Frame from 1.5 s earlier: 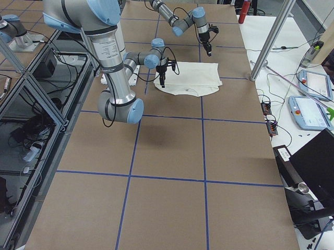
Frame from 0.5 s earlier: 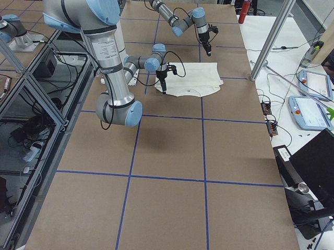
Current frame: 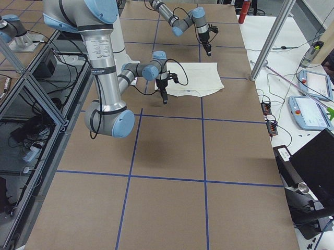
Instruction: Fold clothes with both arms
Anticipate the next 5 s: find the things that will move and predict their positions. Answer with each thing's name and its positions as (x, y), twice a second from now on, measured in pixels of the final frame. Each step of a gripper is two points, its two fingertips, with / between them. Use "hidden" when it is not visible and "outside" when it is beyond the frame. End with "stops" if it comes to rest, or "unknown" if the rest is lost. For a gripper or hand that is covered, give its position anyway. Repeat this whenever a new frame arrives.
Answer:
robot's left gripper: (208, 55)/(210, 56) (208, 54)/(210, 55) (208, 54)/(210, 55) (207, 53)/(209, 54) (207, 53)/(208, 54) (207, 53)/(208, 54) (200, 53)/(201, 54) (173, 56)/(175, 57) (158, 59)/(161, 61) (155, 61)/(158, 64) (155, 62)/(157, 64)
robot's right gripper: (163, 96)/(165, 104) (163, 89)/(163, 96) (163, 82)/(156, 89) (165, 84)/(157, 90) (166, 86)/(159, 91) (163, 88)/(160, 90) (160, 85)/(160, 85) (160, 82)/(160, 82) stops

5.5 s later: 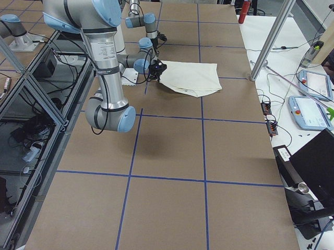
cream shirt: (188, 78) (183, 78) (178, 78) (184, 80) (189, 82) (190, 83) (192, 83) stops
robot's left gripper: (156, 62)/(156, 62) (153, 54)/(154, 54) (161, 49)/(161, 49) (183, 54)/(183, 54) (194, 59)/(194, 60) (198, 63)/(198, 63) (205, 65)/(205, 65) (203, 60)/(204, 61) (197, 60)/(197, 60) (190, 64)/(190, 64) (182, 68)/(182, 68)
robot's right gripper: (159, 81)/(159, 81) (147, 75)/(147, 76) (158, 73)/(157, 73) (179, 77)/(178, 77) (192, 82)/(192, 82) (197, 85)/(196, 86) (200, 89)/(199, 89) (201, 89)/(201, 89) stops

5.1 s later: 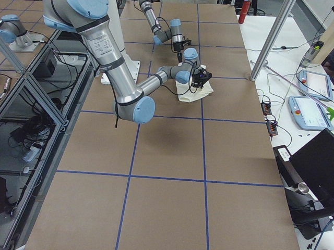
robot's left gripper: (181, 68)/(181, 68) (174, 69)/(174, 69) (170, 69)/(170, 69) (167, 65)/(167, 65) (173, 62)/(173, 62) (181, 65)/(181, 65) (193, 64)/(193, 64) (198, 64)/(198, 64) (199, 65)/(199, 66) (200, 67)/(200, 67) (203, 64)/(203, 64)
robot's right gripper: (202, 88)/(202, 88) (202, 87)/(201, 88) (201, 88)/(201, 88) (202, 89)/(201, 89) (210, 84)/(206, 88) (220, 78)/(211, 87) (217, 78)/(209, 87) (216, 79)/(209, 88) stops

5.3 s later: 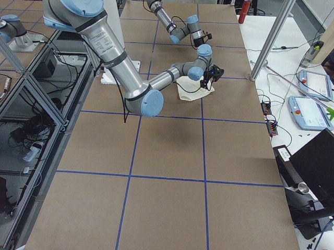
cream shirt: (194, 83) (194, 83) (194, 83) (194, 82) (198, 85) (208, 92) (218, 100) (225, 108) (229, 113) (233, 117) (233, 118)
robot's right gripper: (214, 80)/(206, 89) (213, 80)/(205, 89) (205, 76)/(198, 84) (195, 73)/(190, 81) (200, 81)/(199, 84) (215, 91)/(215, 91) (222, 99)/(222, 99) (235, 111)/(235, 111) (238, 116)/(238, 117) (232, 110)/(231, 113) (238, 107)/(235, 113)

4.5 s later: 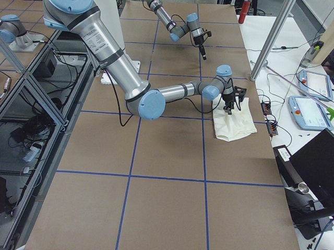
robot's left gripper: (205, 59)/(205, 60) (205, 59)/(205, 60) (204, 59)/(204, 60) (204, 59)/(204, 59) (204, 59)/(204, 59) (204, 59)/(204, 59) (204, 58)/(205, 59) (204, 58)/(204, 59) (204, 58)/(204, 59) (204, 61)/(205, 61) (205, 74)/(206, 74)
robot's right gripper: (232, 110)/(231, 114) (238, 106)/(235, 112) (243, 116)/(241, 121) (246, 117)/(245, 121) (247, 117)/(246, 121) (246, 120)/(244, 123) (246, 123)/(246, 124) (252, 127)/(252, 127) (255, 123)/(254, 127) (255, 104)/(251, 115) (252, 103)/(247, 115)

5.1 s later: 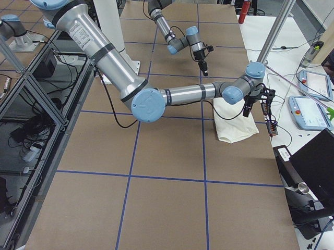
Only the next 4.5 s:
robot's left gripper: (205, 75)/(207, 76) (210, 83)/(211, 84) (211, 86)/(213, 87) (223, 74)/(225, 74) (230, 50)/(231, 51) (233, 25)/(233, 27) (234, 2)/(232, 6) outside outside outside
robot's right gripper: (251, 104)/(246, 116) (248, 107)/(243, 120) (248, 108)/(243, 121) (247, 106)/(243, 119) (240, 105)/(236, 118) (232, 99)/(228, 112) (218, 104)/(215, 117) (201, 122)/(201, 137) (189, 136)/(191, 152) (189, 139)/(190, 156)

